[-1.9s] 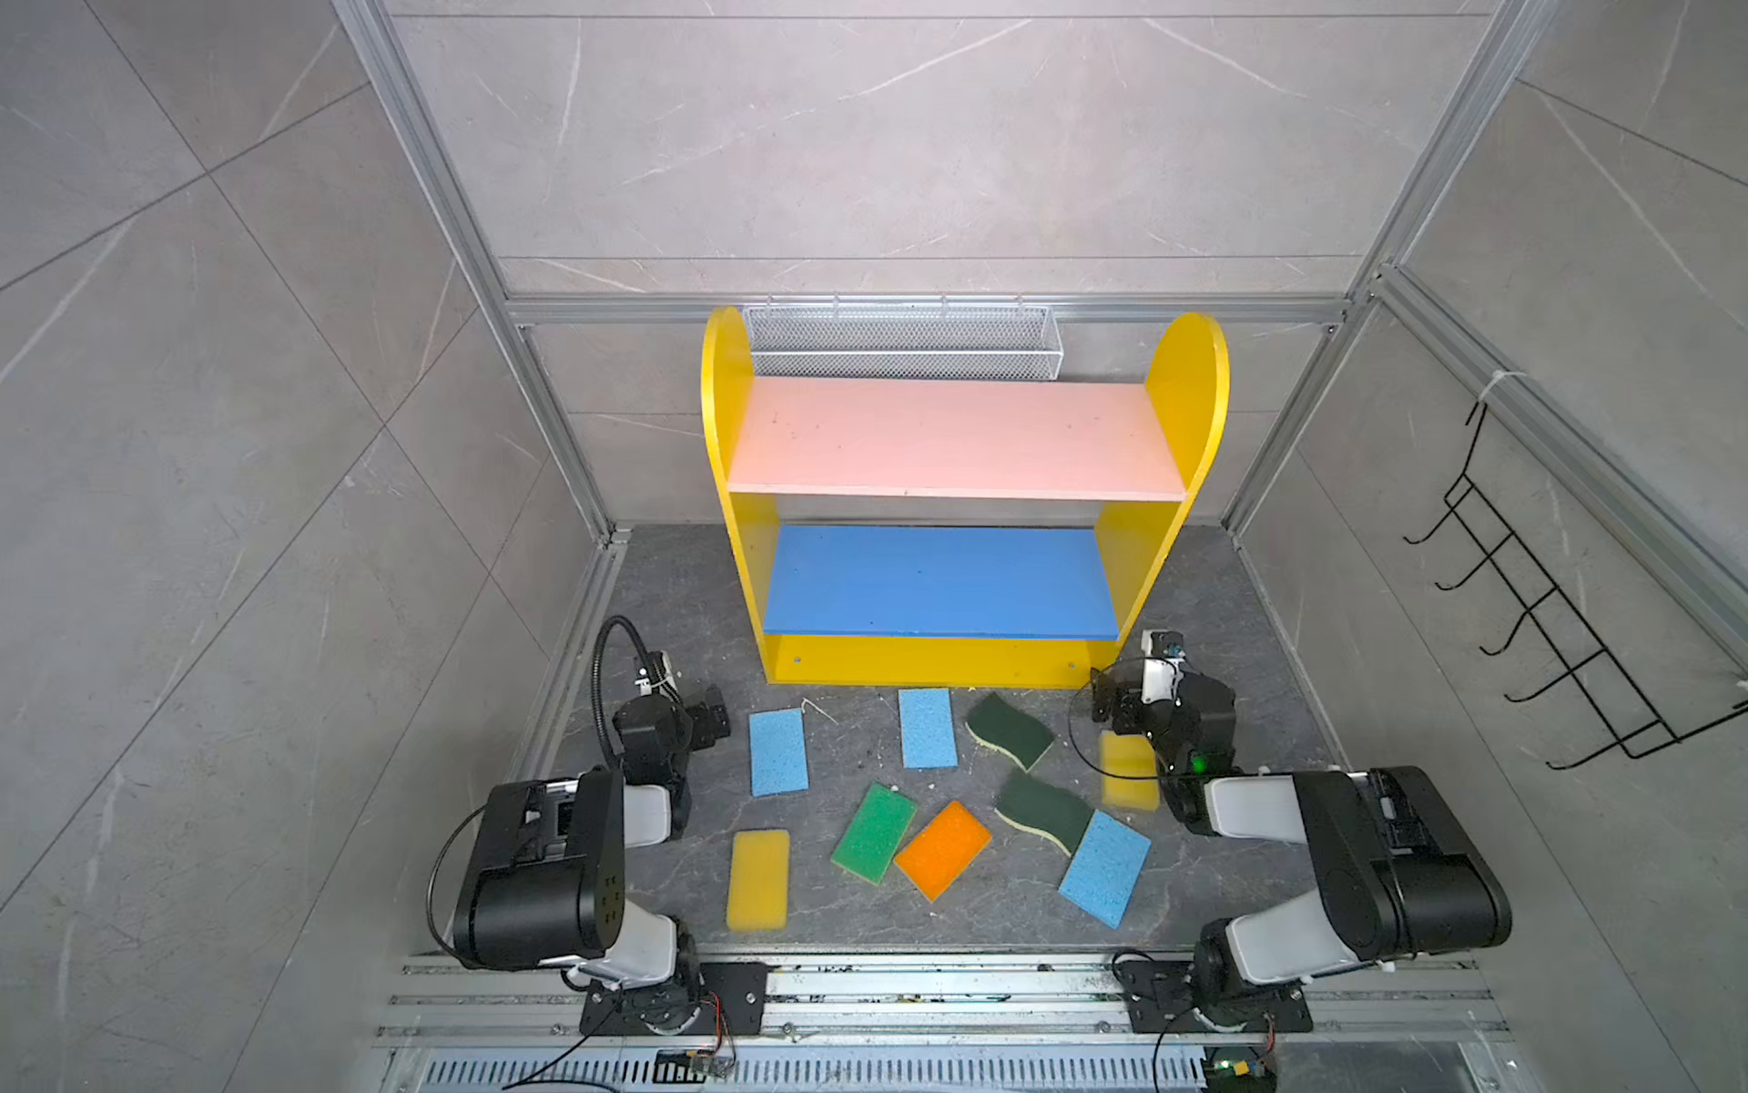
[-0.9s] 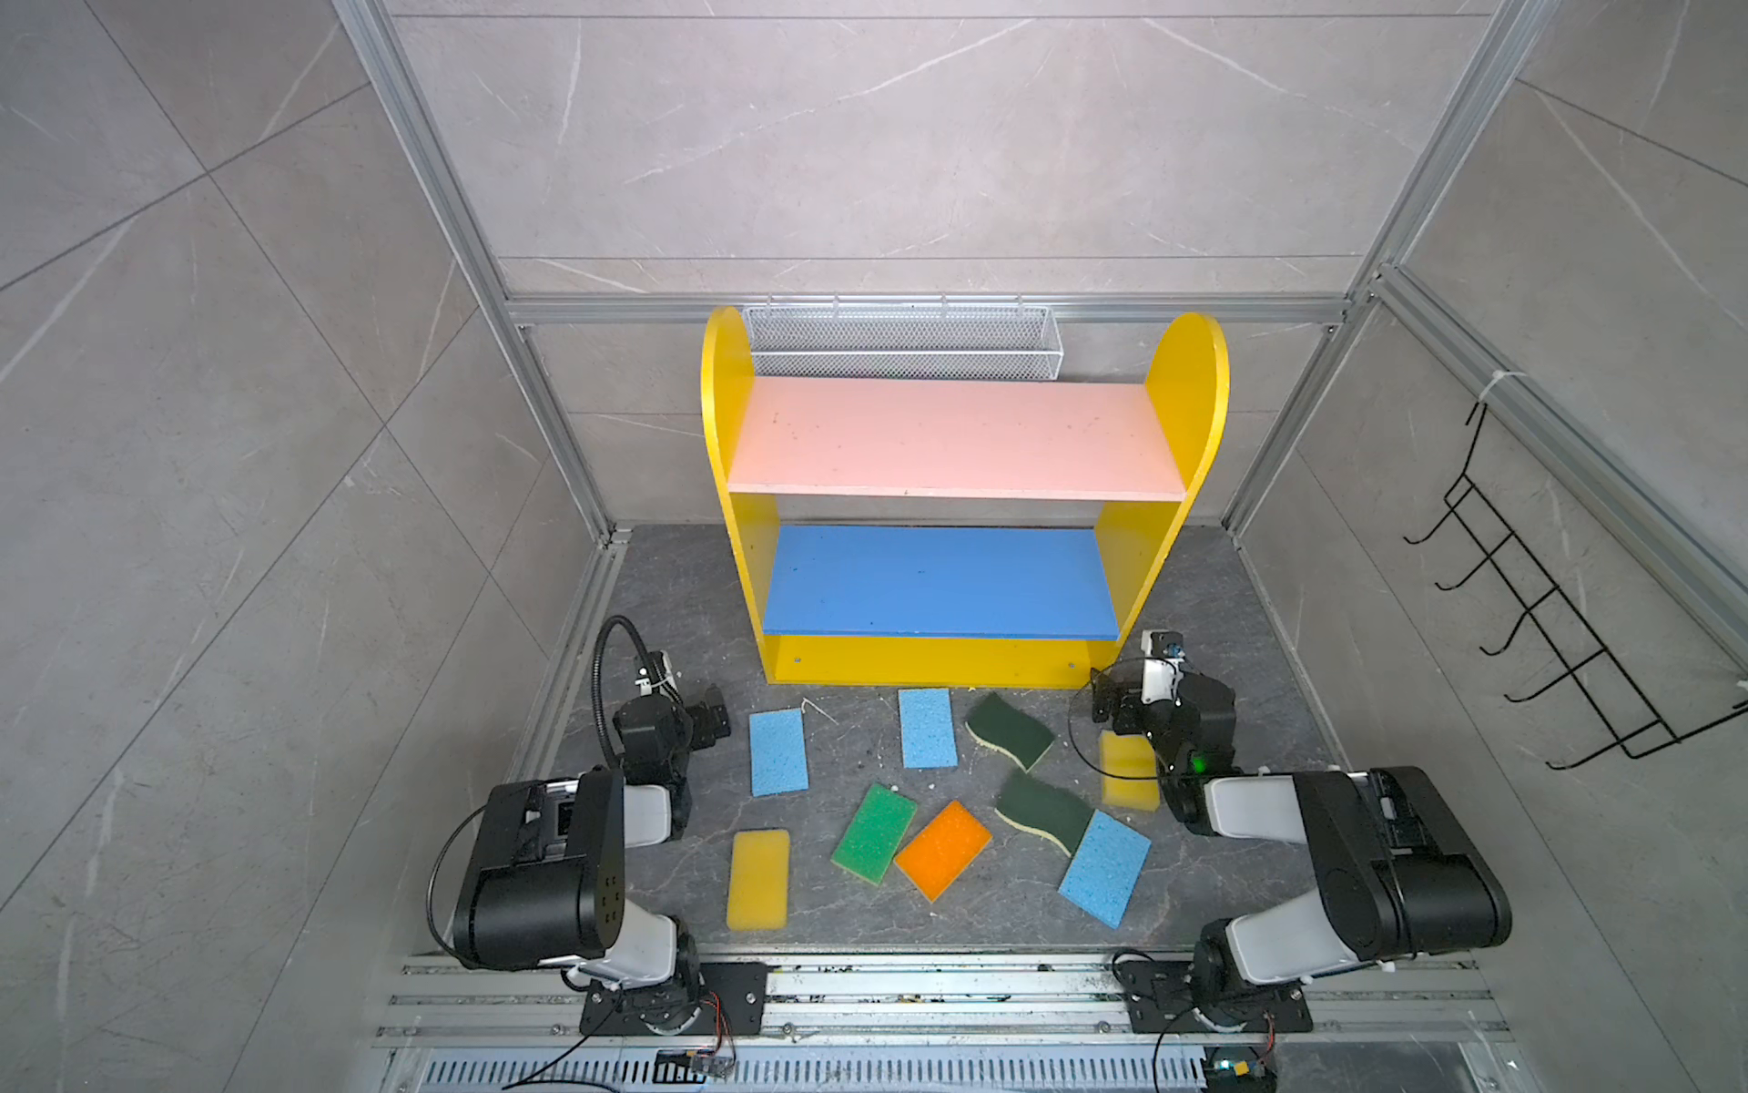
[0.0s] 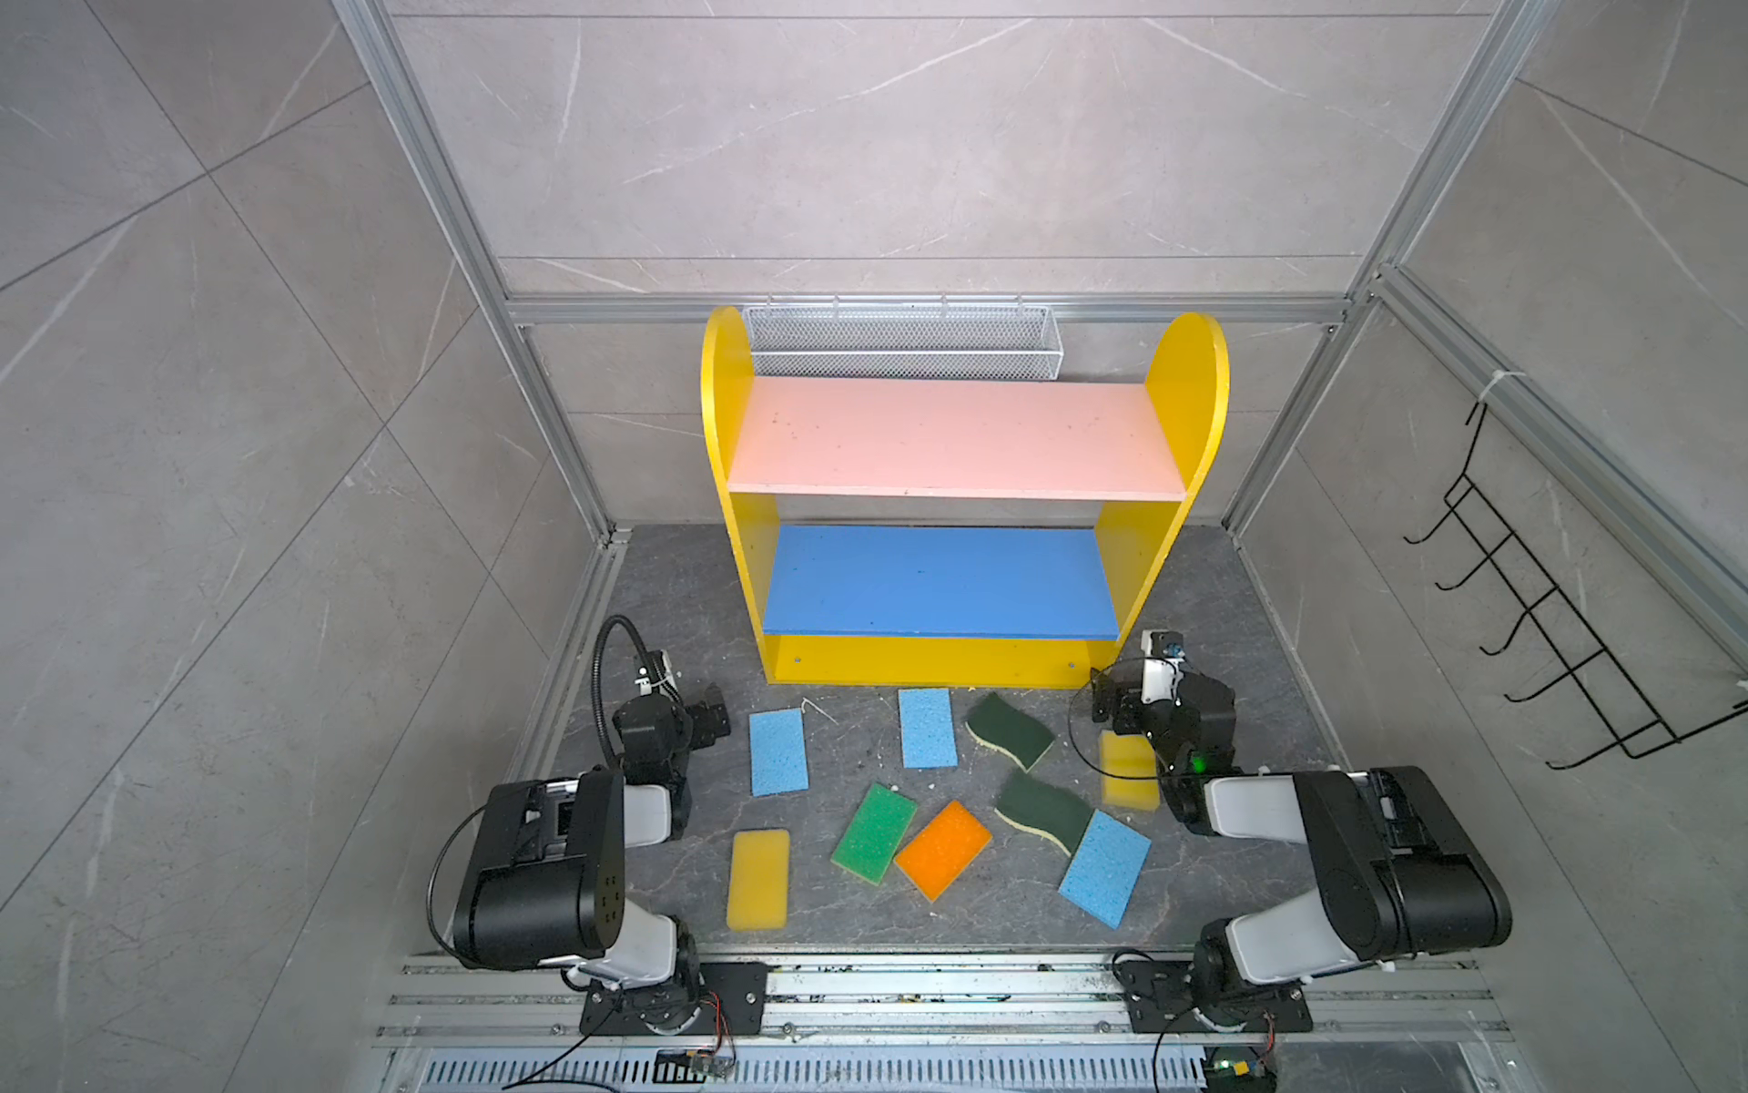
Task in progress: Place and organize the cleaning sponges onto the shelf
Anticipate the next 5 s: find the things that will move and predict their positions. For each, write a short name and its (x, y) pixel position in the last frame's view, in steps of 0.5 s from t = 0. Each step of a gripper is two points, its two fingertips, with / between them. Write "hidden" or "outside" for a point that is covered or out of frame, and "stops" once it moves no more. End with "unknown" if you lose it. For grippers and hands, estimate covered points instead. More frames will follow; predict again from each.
yellow sponge: (1128, 771) (1128, 771) (1128, 771) (1128, 771) (1128, 771) (1128, 771) (1128, 771) (1128, 768) (1130, 753) (1109, 736) hidden
robot's left gripper: (651, 702)/(715, 688) (647, 683)/(714, 670) (656, 659)/(729, 647) (649, 689)/(720, 665) (652, 706)/(723, 676) (659, 713)/(729, 682) (662, 713)/(732, 682) (662, 710)/(732, 679) (662, 704)/(731, 672) (660, 695)/(729, 664) (666, 676)/(735, 647)
robot's right gripper: (1092, 671)/(1154, 667) (1104, 657)/(1169, 655) (1119, 665)/(1187, 674) (1112, 722)/(1181, 738) (1108, 764)/(1177, 783) (1102, 784)/(1174, 804) (1098, 788)/(1167, 807) (1101, 794)/(1154, 806) (1109, 783)/(1152, 793) (1097, 769)/(1139, 778) (1031, 715)/(1077, 713)

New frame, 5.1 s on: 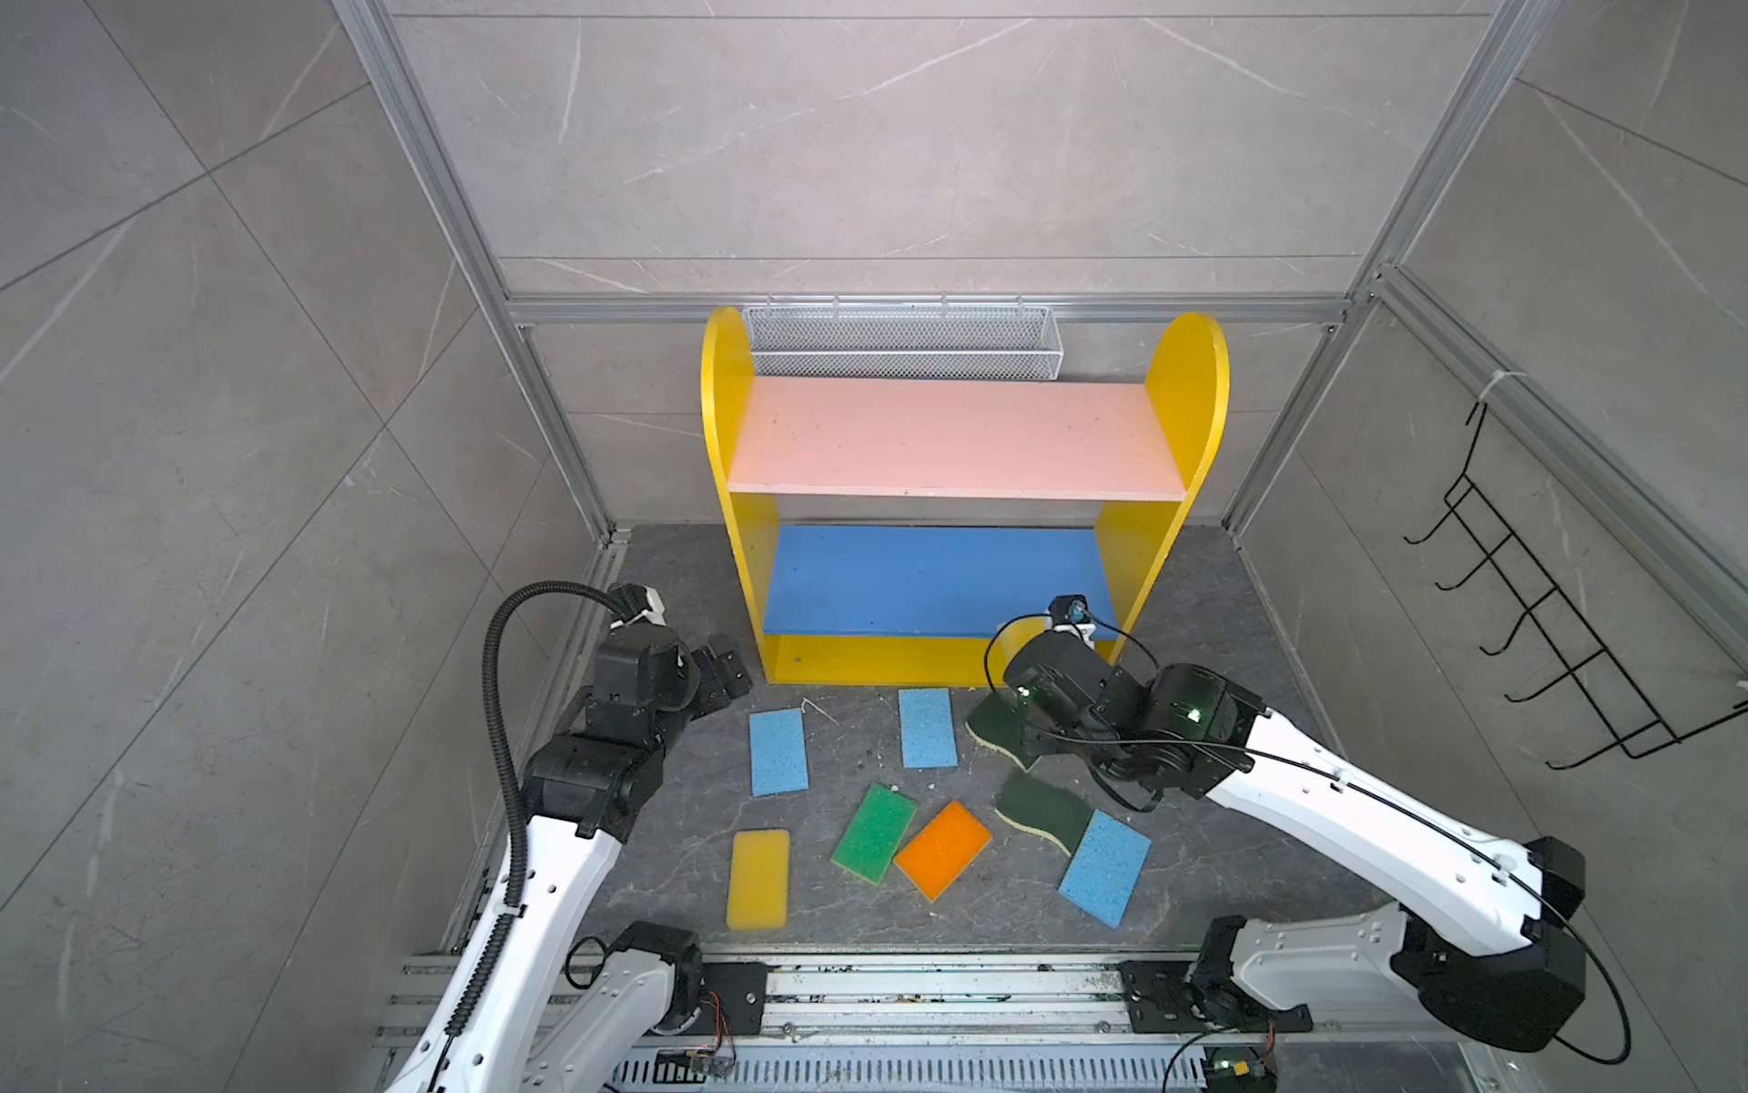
robot's right gripper: (1023, 699)/(1069, 696) (1003, 567)/(1055, 555) (1050, 470)/(1104, 467) (1056, 443)/(1109, 443) (1067, 446)/(1129, 448) (1060, 446)/(1126, 448) (1054, 445)/(1131, 447) (1047, 436)/(1127, 438) (1054, 430)/(1121, 434) (1073, 440)/(1136, 446) (1067, 445)/(1139, 452)

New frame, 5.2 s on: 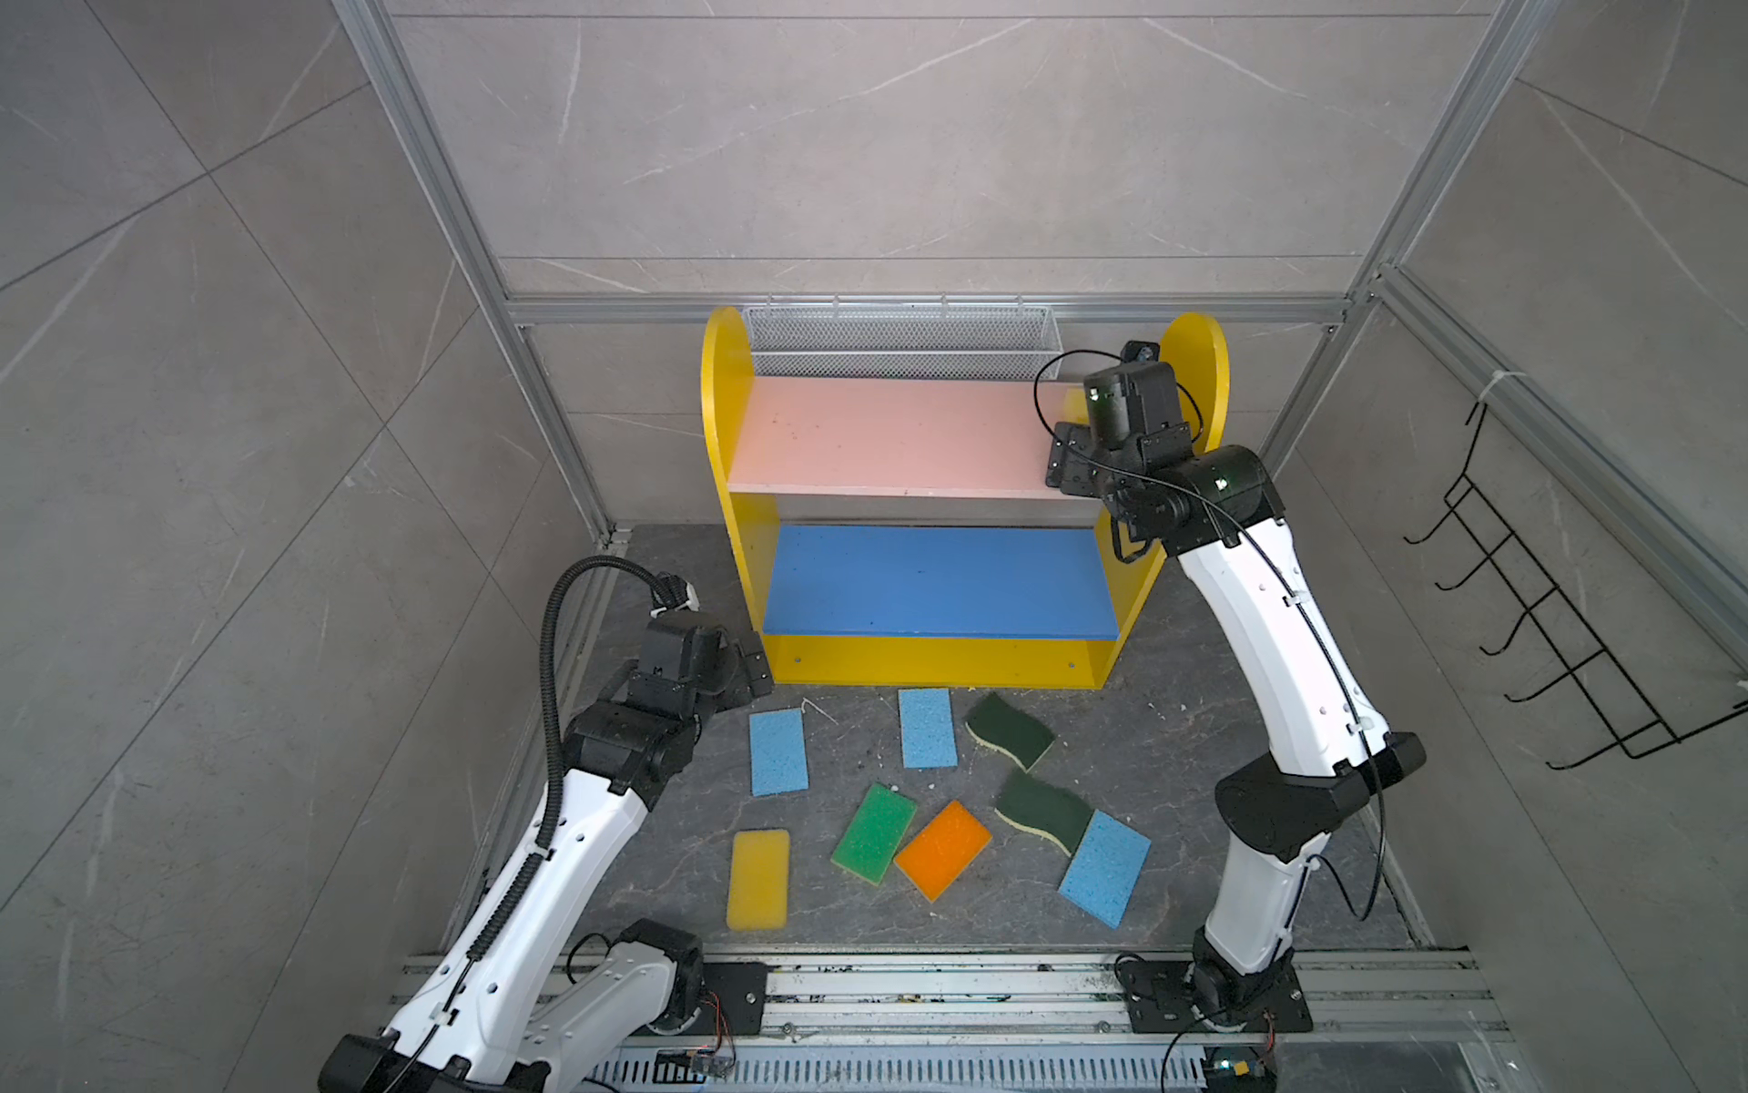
blue sponge: (778, 751) (778, 751) (778, 751) (778, 751) hidden (781, 751) (778, 727) (781, 669) (834, 528) (853, 412) (830, 388)
robot's left gripper: (680, 671)/(756, 650) (682, 674)/(757, 653) (699, 731)/(770, 711) (723, 787)/(793, 767) (740, 789)/(807, 772) (751, 781)/(814, 766) (764, 777)/(803, 768) (754, 705)/(798, 698) (809, 566)/(859, 570) (827, 459)/(880, 461) (808, 422)/(857, 419)
robot's right gripper: (1066, 446)/(1140, 453) (1046, 491)/(1128, 489) (1089, 583)/(1176, 579) (1074, 668)/(1157, 663) (1066, 675)/(1148, 671) (1063, 674)/(1145, 669) (1086, 660)/(1173, 657) (1124, 649)/(1217, 650) (1127, 657)/(1219, 659) (1120, 676)/(1207, 676) (1109, 679)/(1193, 678)

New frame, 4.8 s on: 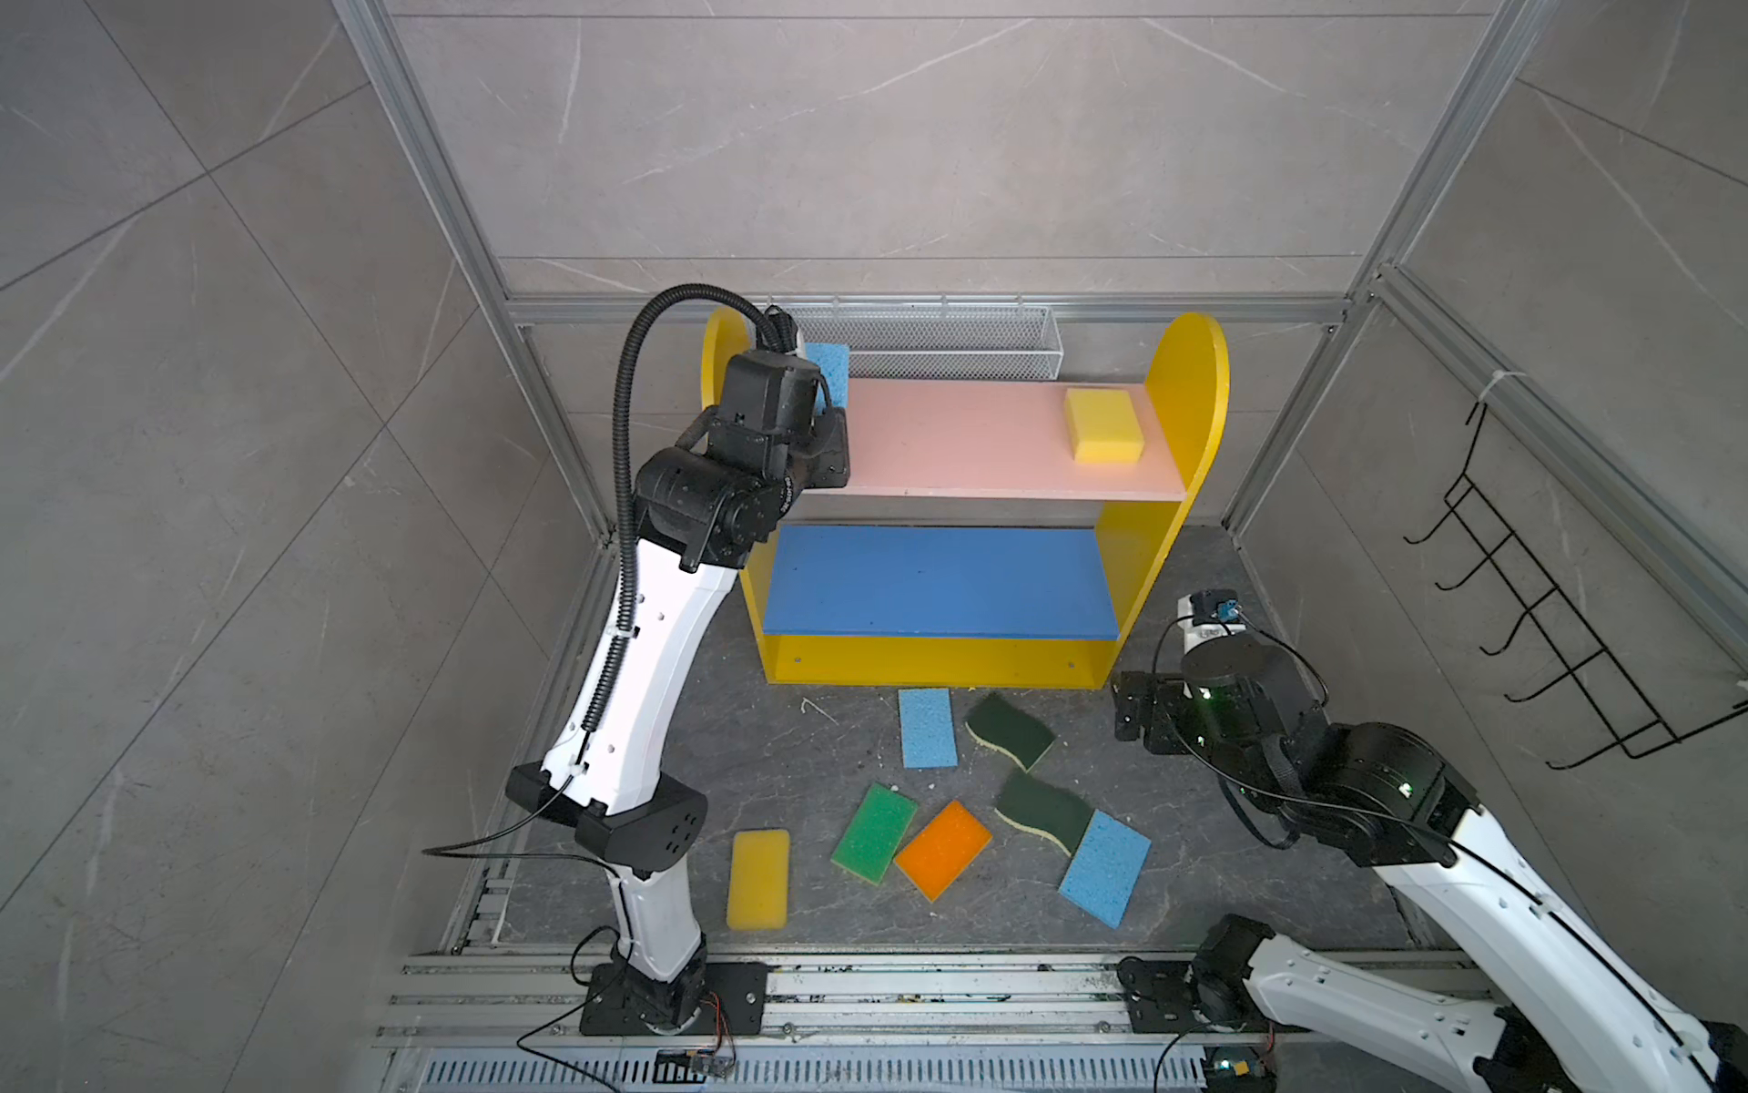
blue sponge: (817, 383) (849, 396) (841, 407) hidden hidden hidden (836, 418) stops
robot's left gripper: (792, 434)/(842, 431) (824, 432)/(869, 429) (809, 433)/(864, 429) (796, 431)/(861, 424) (796, 432)/(864, 424) (798, 433)/(865, 427) (812, 433)/(871, 432) stops

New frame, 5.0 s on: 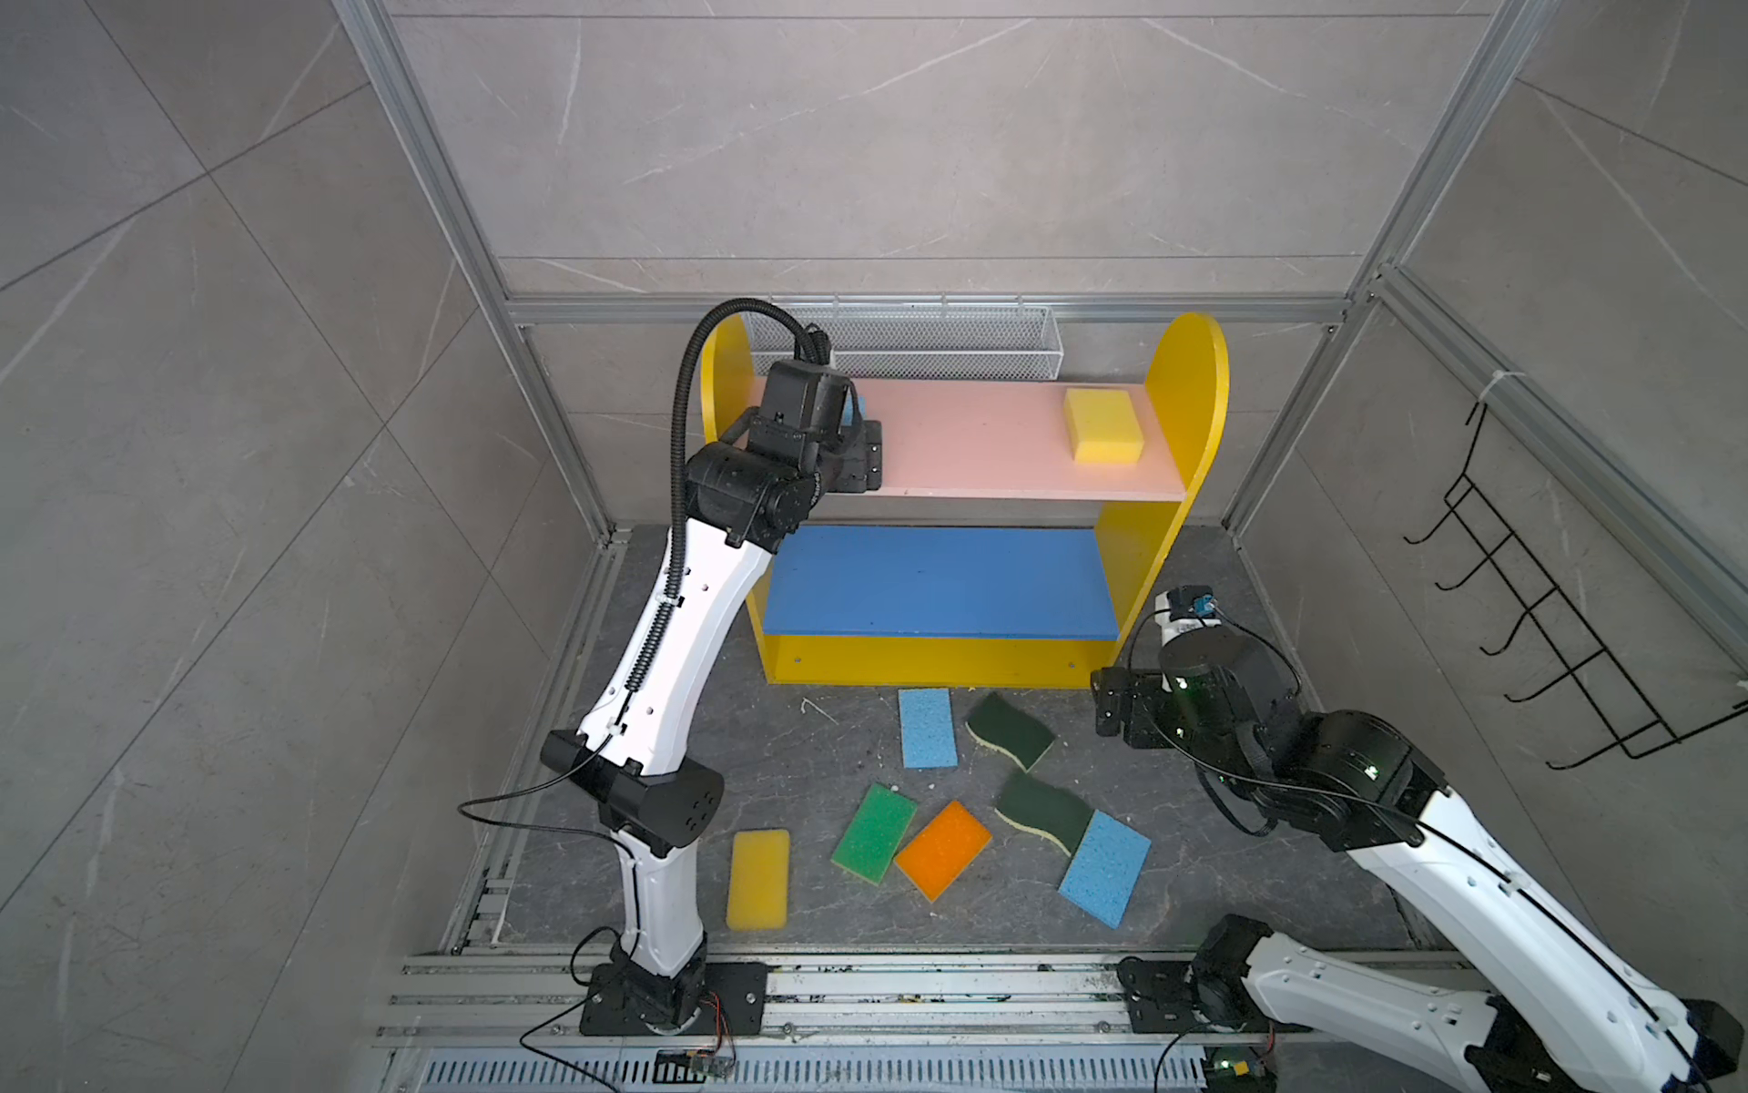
robot's left gripper: (803, 446)/(871, 445) (798, 449)/(880, 450) (786, 468)/(864, 467) (785, 476)/(859, 475) (787, 472)/(858, 471) (790, 460)/(858, 458) (785, 456)/(848, 454) (784, 456)/(846, 453) (796, 483)/(866, 487) (739, 622)/(808, 629) (741, 620)/(810, 626)
robot's right gripper: (1093, 678)/(1174, 677) (1092, 679)/(1172, 677) (1092, 680)/(1172, 678) (1094, 680)/(1174, 678) (1094, 683)/(1175, 681) (1095, 682)/(1175, 681) (1094, 682)/(1175, 680) (1092, 682)/(1173, 680) (1087, 677)/(1168, 675) (1080, 652)/(1162, 650) (1050, 504)/(1146, 494)

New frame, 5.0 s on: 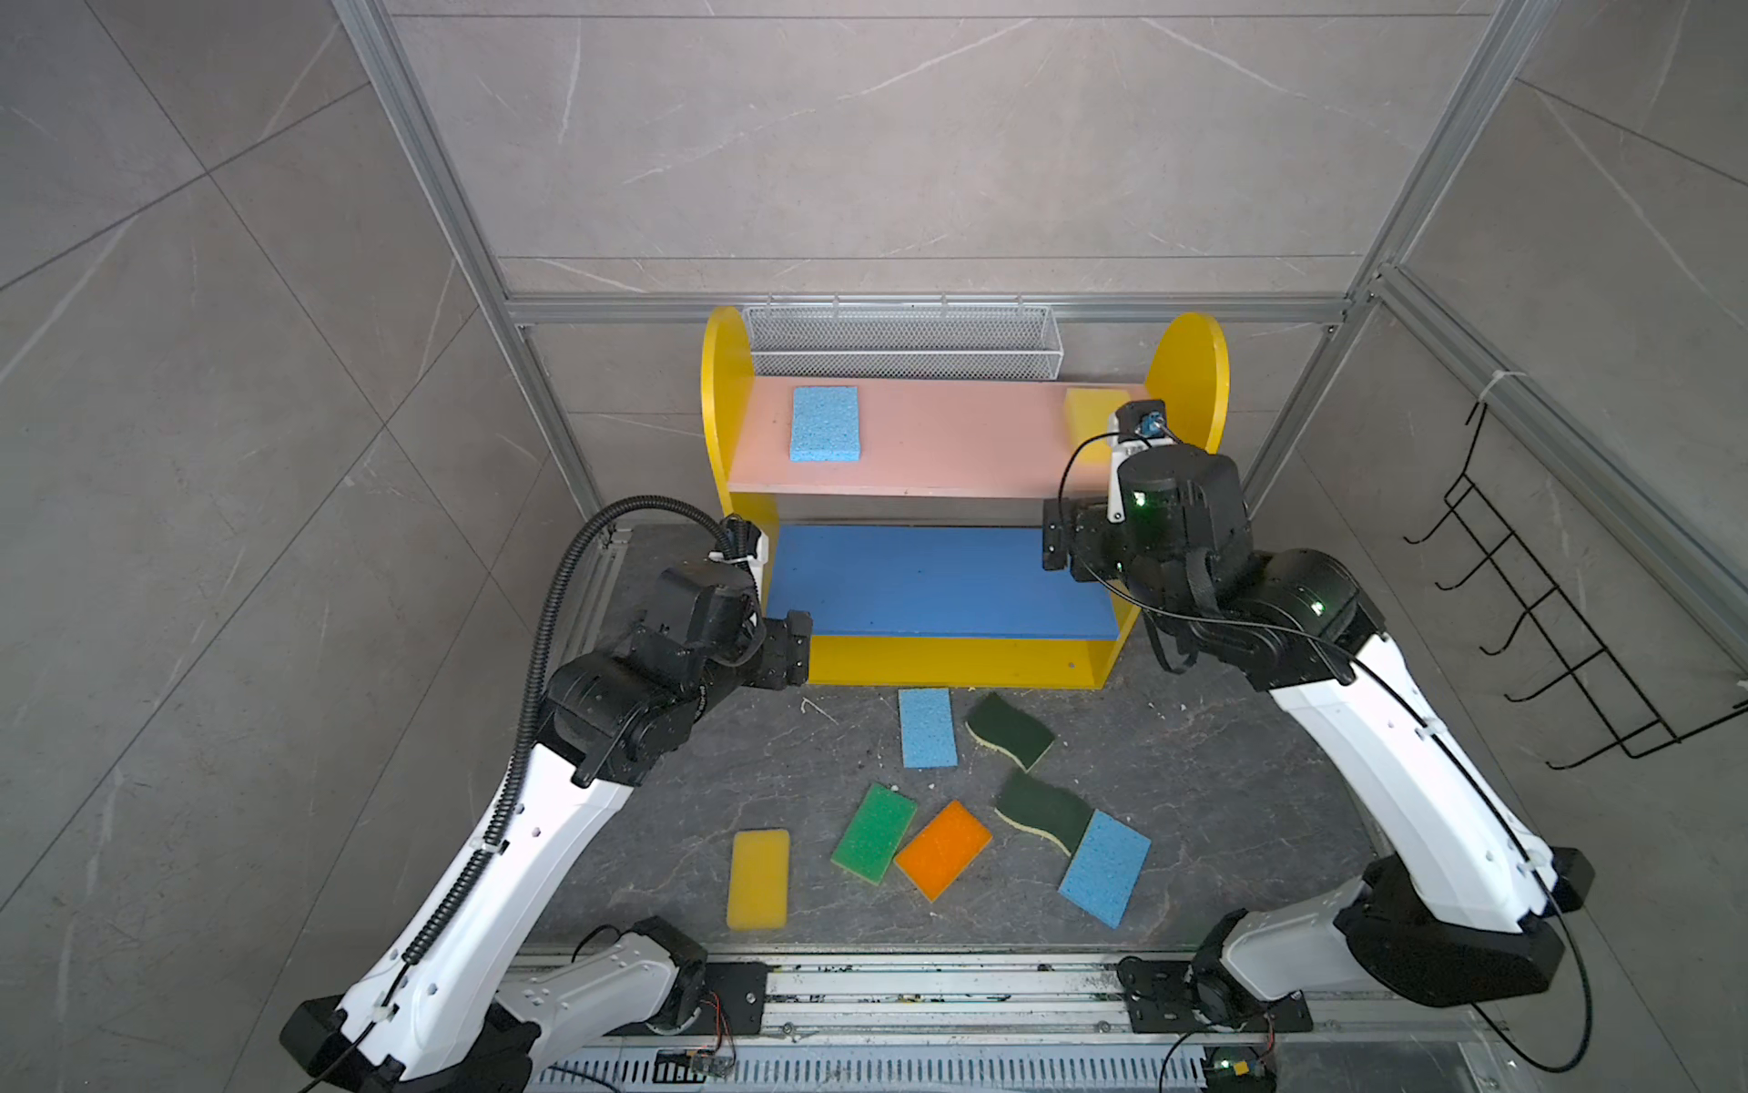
robot's left gripper: (741, 620)/(810, 626) (738, 602)/(807, 607) stops
robot's right gripper: (1050, 504)/(1146, 494) (1084, 423)/(1177, 424) (1067, 439)/(1154, 438) (1061, 436)/(1142, 436) (1072, 435)/(1136, 436) (1075, 435)/(1131, 438) (1067, 437)/(1122, 439) (1061, 439)/(1127, 443) (1064, 463)/(1140, 465) (1065, 479)/(1152, 478) (1066, 457)/(1155, 455)

